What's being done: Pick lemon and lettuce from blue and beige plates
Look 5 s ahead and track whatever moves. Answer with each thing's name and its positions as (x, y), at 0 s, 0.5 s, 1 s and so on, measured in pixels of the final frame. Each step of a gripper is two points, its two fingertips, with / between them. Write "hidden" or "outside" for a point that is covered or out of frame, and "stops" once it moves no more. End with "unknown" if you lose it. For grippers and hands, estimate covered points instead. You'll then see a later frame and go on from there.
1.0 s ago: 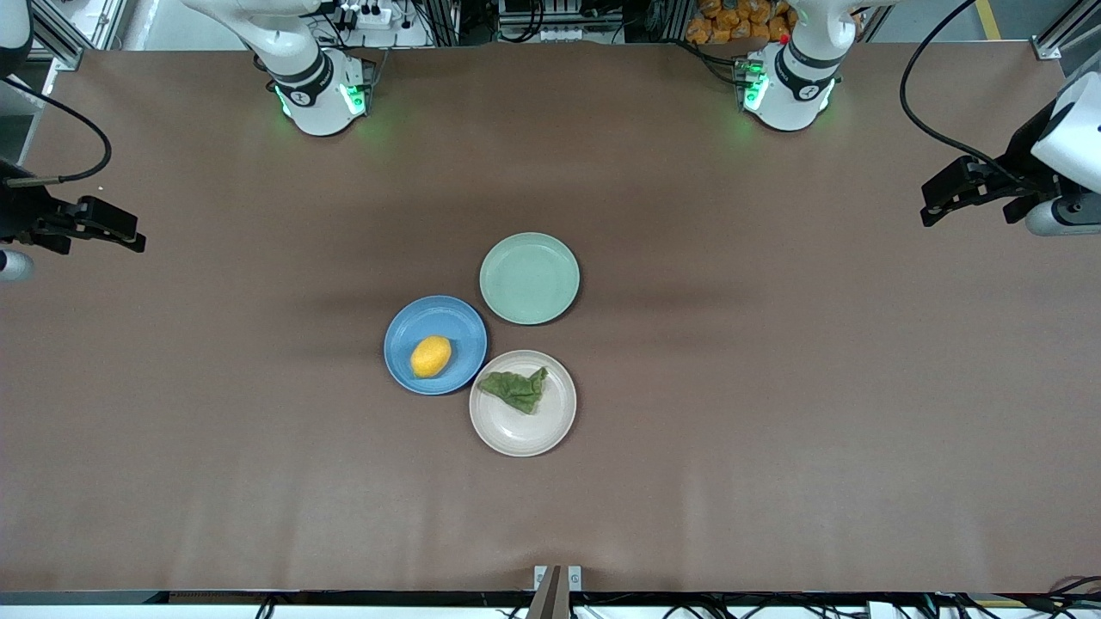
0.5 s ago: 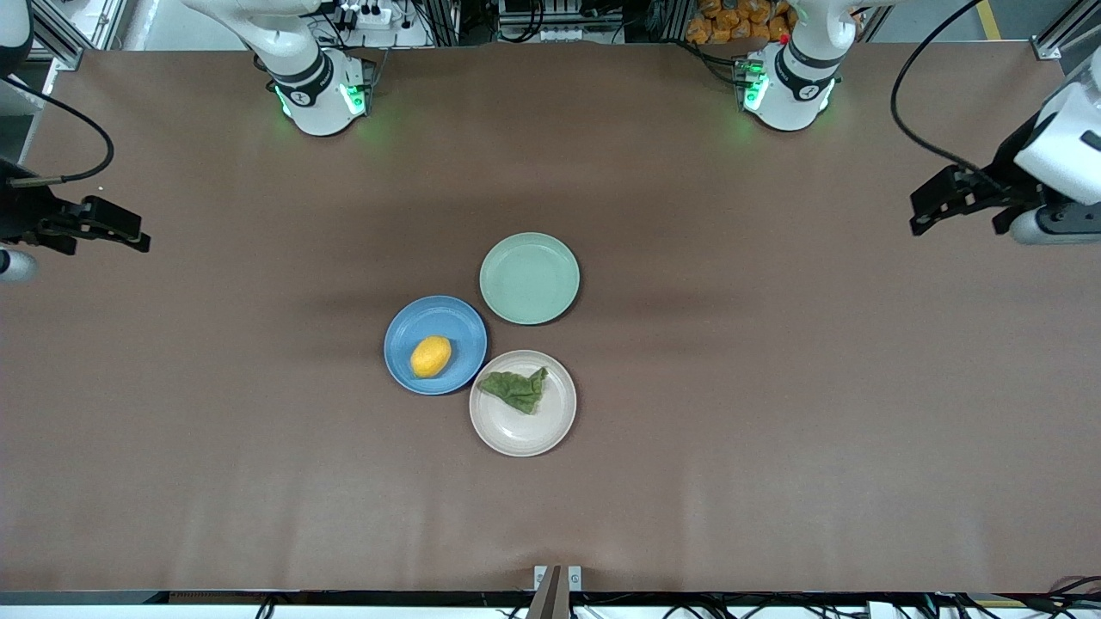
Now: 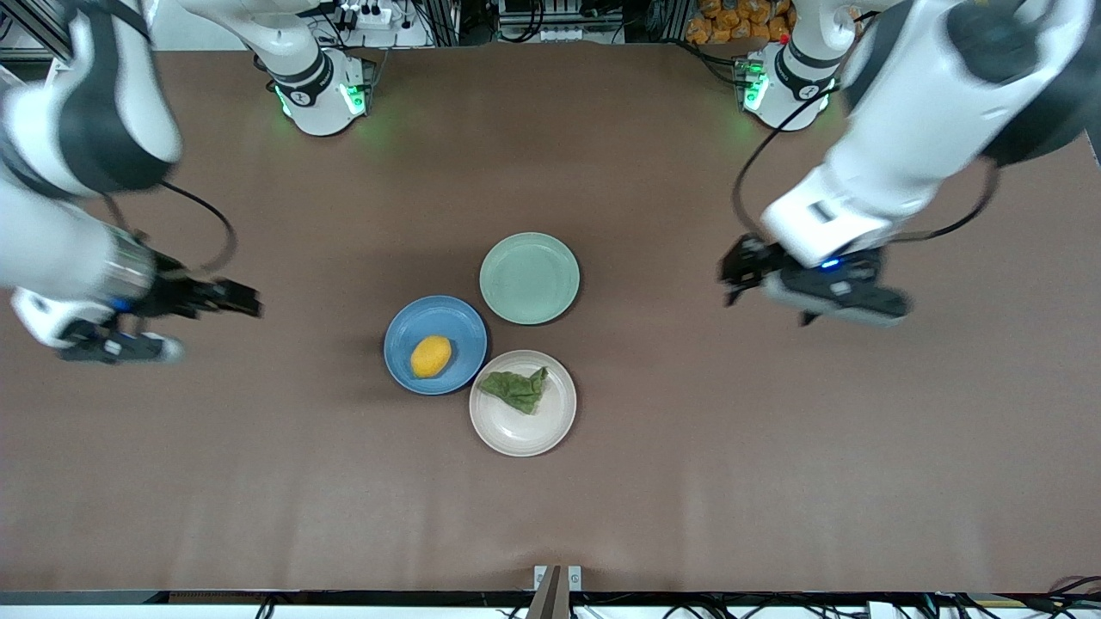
yellow lemon: (430, 356) (430, 356) (431, 355) (432, 354) (431, 355) (430, 356) (391, 353) (336, 348) (289, 344) stops
robot's left gripper: (733, 302)/(802, 319) (602, 355)/(658, 380) (554, 385)/(603, 413) (529, 399)/(575, 427) (518, 399)/(562, 427) (500, 387)/(541, 416) (483, 370)/(520, 400) (496, 384)/(534, 413) (498, 380)/(534, 409) (514, 397)/(533, 412) (516, 399)/(525, 406)
robot's right gripper: (199, 312)/(256, 310) (337, 332)/(381, 353) (383, 347)/(421, 373) (406, 348)/(441, 374) (416, 341)/(451, 366) (423, 346)/(447, 362) (378, 338)/(405, 351) (300, 334)/(330, 340) (277, 337)/(305, 340) (280, 335)/(307, 337) (266, 330)/(308, 332)

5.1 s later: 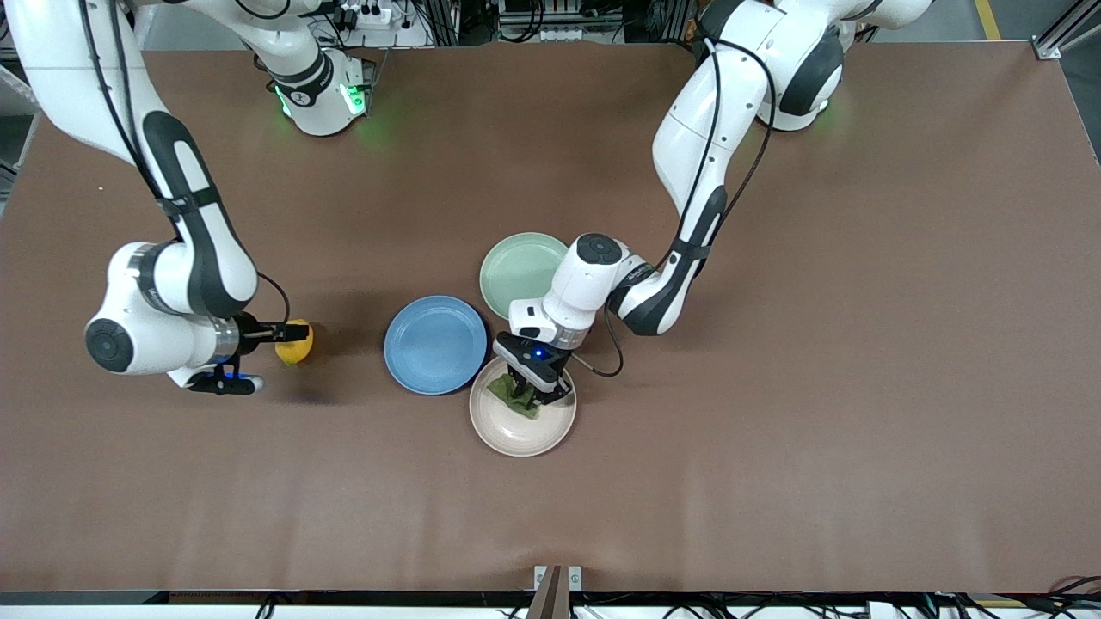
green lettuce leaf: (518, 392) (518, 392) (518, 394) (553, 393) (716, 382) (796, 382) (787, 398) stops
robot's left gripper: (514, 397)/(527, 407) (516, 397)/(525, 405) (519, 400)/(520, 401) (525, 378)/(526, 379) (749, 381)/(750, 381) (796, 380)/(799, 381) (814, 376)/(855, 385) (908, 288)/(983, 302) (955, 238)/(1036, 248) (975, 223)/(1056, 230) (975, 222)/(1056, 229)
robot's right gripper: (263, 327)/(304, 329) (200, 303)/(247, 303) (111, 266)/(168, 263) (81, 227)/(145, 224) (96, 229)/(161, 224) stops

